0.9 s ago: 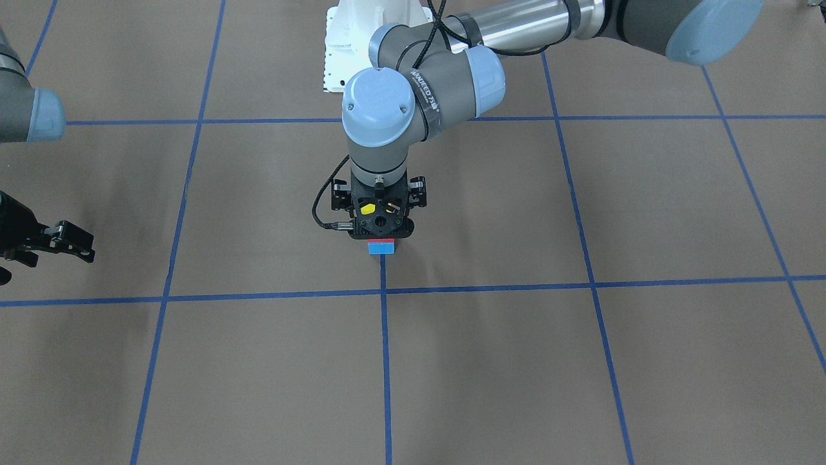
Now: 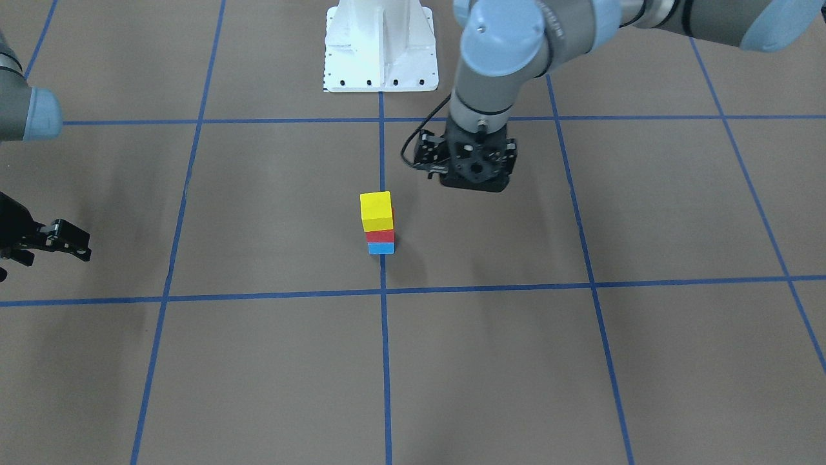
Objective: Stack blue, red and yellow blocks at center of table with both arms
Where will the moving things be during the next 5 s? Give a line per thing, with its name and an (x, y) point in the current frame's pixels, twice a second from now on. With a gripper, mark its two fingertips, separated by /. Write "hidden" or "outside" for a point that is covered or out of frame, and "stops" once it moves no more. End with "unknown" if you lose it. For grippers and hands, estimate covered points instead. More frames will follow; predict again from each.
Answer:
robot's left gripper: (480, 184)/(429, 179) (667, 174)/(613, 162) (825, 189)/(769, 179) outside outside outside outside outside outside outside outside
robot's right gripper: (88, 256)/(35, 261) (61, 251)/(8, 255) outside outside outside outside outside outside outside stops

